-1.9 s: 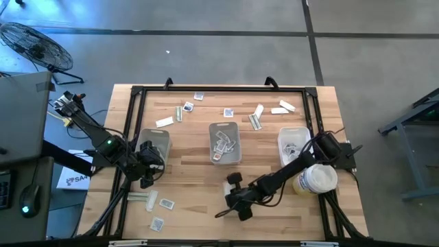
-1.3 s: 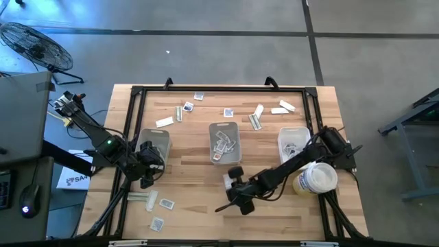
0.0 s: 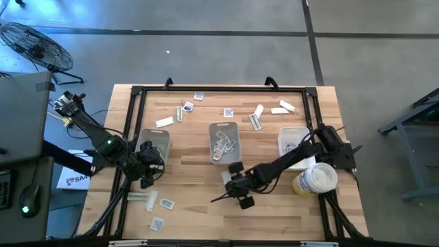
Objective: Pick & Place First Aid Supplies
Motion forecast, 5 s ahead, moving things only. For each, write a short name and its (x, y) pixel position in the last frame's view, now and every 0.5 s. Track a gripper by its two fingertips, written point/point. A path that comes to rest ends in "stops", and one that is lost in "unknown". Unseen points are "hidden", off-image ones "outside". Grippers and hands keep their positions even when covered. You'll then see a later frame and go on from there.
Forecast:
white wrapped bandage: (227, 180) (228, 178) (228, 180) (224, 191) (216, 192) (212, 190) (210, 188) (204, 178) (191, 156) hidden hidden
robot's left gripper: (164, 165)/(164, 171) (163, 165)/(164, 171) (163, 165)/(162, 172) (175, 162)/(174, 169) (183, 165)/(182, 172) (205, 177)/(203, 184) (212, 184)/(209, 190) (211, 182)/(211, 182) (196, 160)/(196, 160) (169, 136)/(169, 136) (166, 146)/(166, 146)
robot's right gripper: (235, 187)/(234, 183) (234, 183)/(234, 183) (231, 190)/(231, 189) (229, 203)/(229, 203) (221, 204)/(221, 204) (217, 198)/(217, 198) (216, 197)/(216, 197) (211, 185)/(211, 184) (219, 168)/(218, 159) (222, 169)/(221, 160) (223, 170)/(223, 163)

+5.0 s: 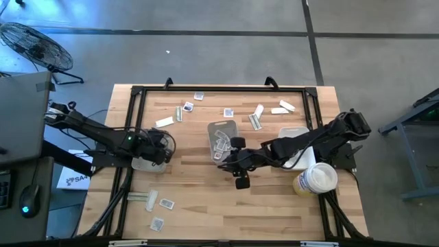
white wrapped bandage: (152, 200) (152, 200) (152, 200) (152, 200) (152, 200) (152, 200) (152, 200) (152, 200) (153, 195) (155, 187) (157, 174)
robot's left gripper: (166, 146)/(166, 146) (162, 147)/(163, 147) (162, 143)/(165, 145) (170, 143)/(172, 145) (179, 179)/(179, 183) (164, 206)/(163, 211) (153, 208)/(152, 213) (150, 208)/(149, 212) (152, 206)/(152, 206) (155, 203)/(155, 203) (157, 177)/(157, 177)

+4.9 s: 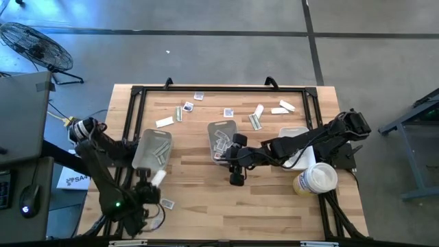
white wrapped bandage: (157, 180) (159, 151) hidden hidden (164, 150) stops
robot's left gripper: (156, 186)/(156, 186) (160, 152)/(160, 152) (165, 152)/(165, 152) (163, 149)/(165, 153) (158, 162)/(160, 167) (144, 197)/(146, 202) (145, 201)/(148, 205) (146, 198)/(150, 201) (142, 197)/(146, 199) (144, 197)/(149, 200) (146, 199)/(147, 200)
robot's right gripper: (220, 164)/(221, 158) (223, 175)/(222, 168) (231, 192)/(229, 185) (231, 192)/(230, 184) (229, 186)/(228, 179) (227, 179)/(226, 172) (225, 176)/(225, 169) stops

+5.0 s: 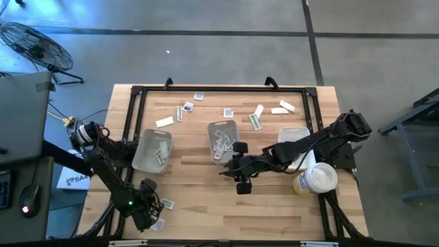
green-striped wrapped bandage: hidden hidden (139, 169) hidden hidden hidden hidden hidden hidden (164, 151) (164, 151)
robot's left gripper: (146, 199)/(147, 200) (147, 197)/(147, 197) (151, 183)/(151, 183) (161, 162)/(161, 162) (162, 159)/(162, 159) (163, 156)/(163, 156) (164, 154)/(163, 157) (173, 173)/(173, 175) (169, 201)/(169, 203) (159, 196)/(161, 203) (161, 194)/(163, 201)

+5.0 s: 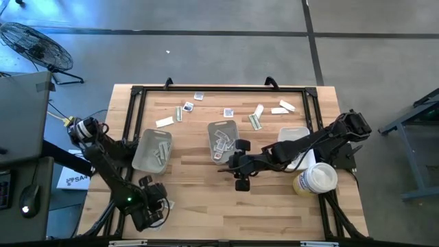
small white wipe packet: (167, 204) (167, 204) (168, 202) (169, 200) (189, 185) (214, 151) hidden hidden hidden hidden hidden
robot's left gripper: (161, 194)/(163, 201) (162, 192)/(164, 199) (165, 196)/(165, 196) (168, 193)/(168, 193) (186, 181)/(186, 181) (210, 151)/(210, 151) (222, 133)/(222, 133) (223, 139)/(223, 139) (222, 138)/(222, 138) (226, 133)/(225, 136) (213, 140)/(212, 145)
robot's right gripper: (226, 170)/(226, 164) (226, 170)/(226, 164) (225, 170)/(226, 164) (225, 171)/(225, 164) (231, 179)/(231, 172) (243, 185)/(243, 178) (245, 186)/(246, 179) (243, 181)/(244, 175) (242, 180)/(244, 173) (242, 180)/(244, 173) (246, 177)/(248, 171)

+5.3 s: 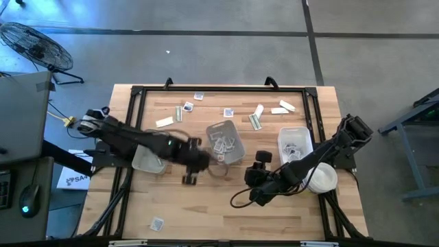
blue-and-white square packet: (157, 224) hidden hidden hidden hidden hidden (182, 195) (190, 177) (198, 159) (205, 150) (211, 148)
robot's left gripper: (202, 160)/(202, 165) (177, 201)/(177, 207) (159, 219)/(162, 223) (154, 216)/(158, 220) (155, 217)/(158, 220) (160, 214)/(160, 214) (181, 190)/(181, 190) (188, 160)/(188, 160) (191, 147)/(191, 147) (197, 150)/(197, 150) (197, 150)/(197, 150)
robot's right gripper: (246, 175)/(247, 168) (246, 172)/(247, 165) (246, 177)/(247, 171) (248, 181)/(248, 175) (248, 181)/(248, 175) (246, 183)/(246, 176) (231, 190)/(231, 183) (223, 186)/(223, 179) (210, 164)/(211, 157) (204, 159)/(205, 152) (204, 152)/(204, 152)

